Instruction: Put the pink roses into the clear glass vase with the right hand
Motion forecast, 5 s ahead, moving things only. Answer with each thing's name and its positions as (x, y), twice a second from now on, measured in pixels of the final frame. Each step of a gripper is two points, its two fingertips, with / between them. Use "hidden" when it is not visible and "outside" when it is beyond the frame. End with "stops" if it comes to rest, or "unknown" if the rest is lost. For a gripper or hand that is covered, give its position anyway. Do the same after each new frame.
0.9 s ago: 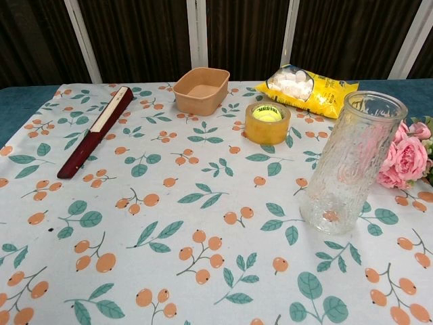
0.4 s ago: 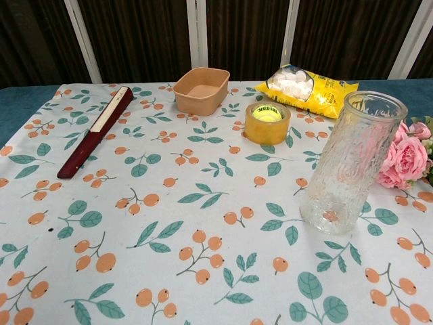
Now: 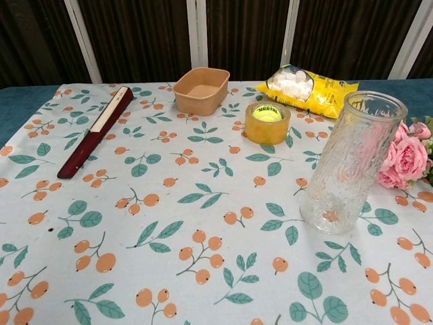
pink rose bouquet: (407, 154) (407, 154) (407, 154) (406, 155) (409, 135) (419, 56) hidden hidden (392, 30) (382, 22) (374, 45)
gripper with orange fingertips: outside outside (401, 111)/(432, 166) (388, 131)/(418, 168) (395, 117)/(419, 149) outside outside outside outside outside (345, 0)/(351, 13)

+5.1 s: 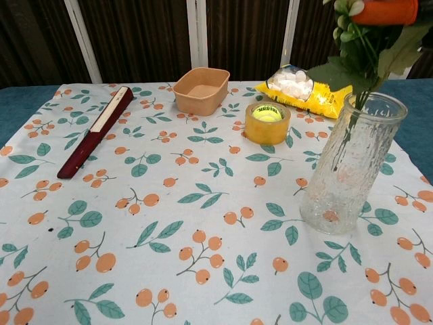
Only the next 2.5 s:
pink rose bouquet: (372, 51) (367, 66) (361, 68) stops
gripper with orange fingertips: (345, 0)/(351, 13) (326, 41)/(333, 63) (317, 41)/(329, 71) (345, 30)/(357, 70) (375, 27)/(390, 64) outside

